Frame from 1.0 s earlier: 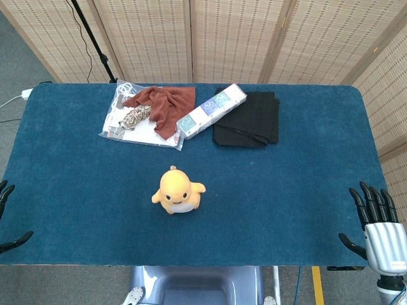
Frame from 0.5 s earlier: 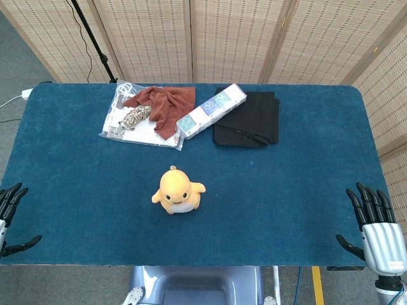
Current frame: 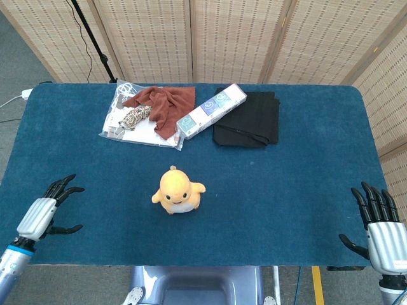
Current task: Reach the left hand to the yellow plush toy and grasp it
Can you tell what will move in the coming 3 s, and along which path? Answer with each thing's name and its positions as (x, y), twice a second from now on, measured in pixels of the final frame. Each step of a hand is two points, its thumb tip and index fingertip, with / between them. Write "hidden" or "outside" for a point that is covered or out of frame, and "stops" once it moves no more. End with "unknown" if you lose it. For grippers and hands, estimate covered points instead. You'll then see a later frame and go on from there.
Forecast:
left hand: (82, 226)/(84, 189) (117, 213)/(120, 188) (142, 206)/(144, 190) (155, 204)/(156, 192) (160, 203)/(159, 191) (157, 202)/(157, 192) (156, 202)/(154, 192)

